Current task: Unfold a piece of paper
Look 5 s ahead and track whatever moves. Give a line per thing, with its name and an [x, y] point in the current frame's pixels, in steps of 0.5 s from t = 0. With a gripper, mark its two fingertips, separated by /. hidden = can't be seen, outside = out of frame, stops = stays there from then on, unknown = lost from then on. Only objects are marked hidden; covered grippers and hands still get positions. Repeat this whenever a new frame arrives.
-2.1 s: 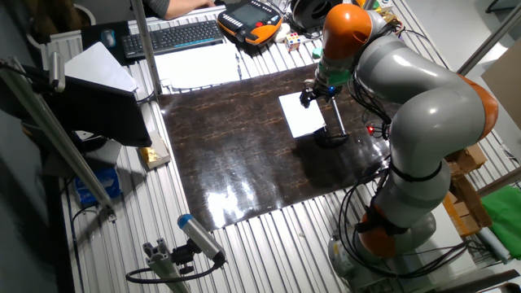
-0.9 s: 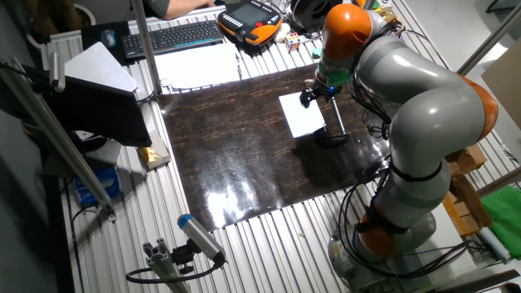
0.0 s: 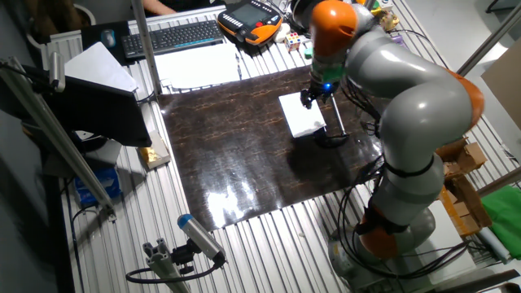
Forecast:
gripper: [307, 107]/[322, 101] [312, 106]/[317, 104] [314, 105]/[315, 105] [314, 105]/[315, 105] [314, 105]/[314, 105] [314, 105]/[314, 105] [313, 106]/[318, 106] [317, 110]/[327, 111] [317, 117]/[328, 118] [316, 123]/[326, 124] [316, 123]/[325, 124]

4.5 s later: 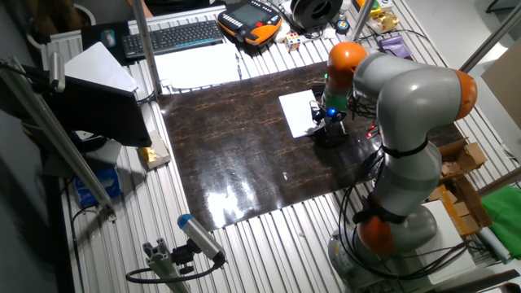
gripper: [316, 123]/[326, 124] [316, 123]/[325, 124] [317, 124]/[323, 124] [319, 123]/[319, 123] [316, 118]/[316, 118] [308, 113]/[308, 113] [298, 114]/[298, 114] [289, 120]/[289, 120] [286, 122]/[286, 122] stops

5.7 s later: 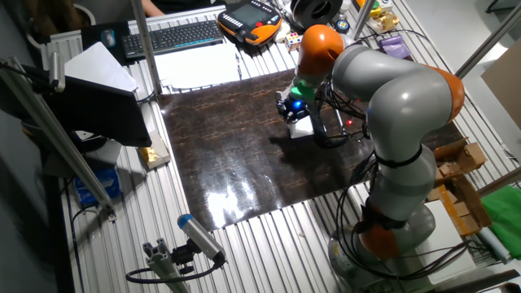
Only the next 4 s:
white sheet of paper: [297, 108] [297, 108] [297, 108] [296, 108] [296, 108] [295, 109] [291, 110] [280, 117] [280, 118]

